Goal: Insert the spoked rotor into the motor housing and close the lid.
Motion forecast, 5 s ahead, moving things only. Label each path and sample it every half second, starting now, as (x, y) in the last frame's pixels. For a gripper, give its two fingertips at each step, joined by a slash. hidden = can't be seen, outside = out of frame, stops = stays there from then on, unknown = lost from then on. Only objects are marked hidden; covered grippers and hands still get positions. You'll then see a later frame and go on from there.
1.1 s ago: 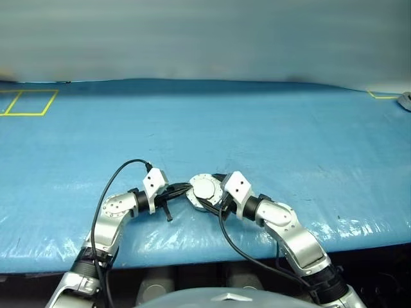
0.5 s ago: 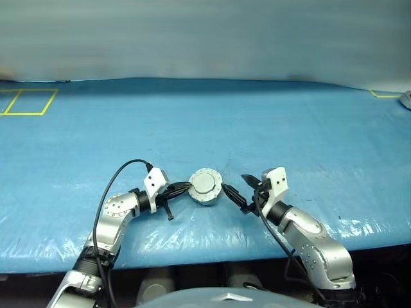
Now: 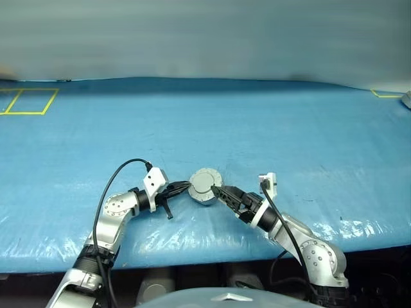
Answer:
round silver motor housing with lid: (205, 185) (205, 182) (202, 178) (205, 174) (204, 160) (195, 140) (187, 141) (186, 144) (187, 143) (187, 142) (174, 132)
left gripper: (191, 184)/(190, 184) (189, 185)/(188, 184) (188, 192)/(186, 191) (181, 185)/(179, 184) (167, 163)/(165, 165) (167, 152)/(165, 159) (181, 147)/(178, 158) (185, 139)/(182, 155) (192, 137)/(188, 153) (198, 135)/(194, 151) (185, 125)/(181, 141)
right gripper: (211, 187)/(220, 188) (212, 186)/(215, 193) (211, 182)/(213, 189) (215, 177)/(215, 184) (215, 163)/(216, 172) (208, 145)/(209, 156) (201, 146)/(203, 157) (201, 147)/(203, 158) (201, 146)/(204, 157) (202, 146)/(204, 157) (201, 142)/(205, 154)

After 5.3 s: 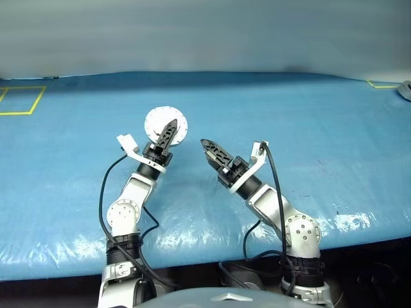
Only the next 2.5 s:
round silver motor housing with lid: (166, 126) (154, 137) (148, 141) stops
left gripper: (177, 119)/(173, 135) (163, 130)/(157, 142) (158, 132)/(150, 144) (159, 139)/(140, 148) (162, 149)/(130, 153) (159, 160)/(119, 163)
right gripper: (201, 139)/(205, 152) (204, 152)/(206, 161) (203, 157)/(205, 165) (215, 157)/(225, 162) (229, 157)/(249, 157) (241, 165)/(266, 163)

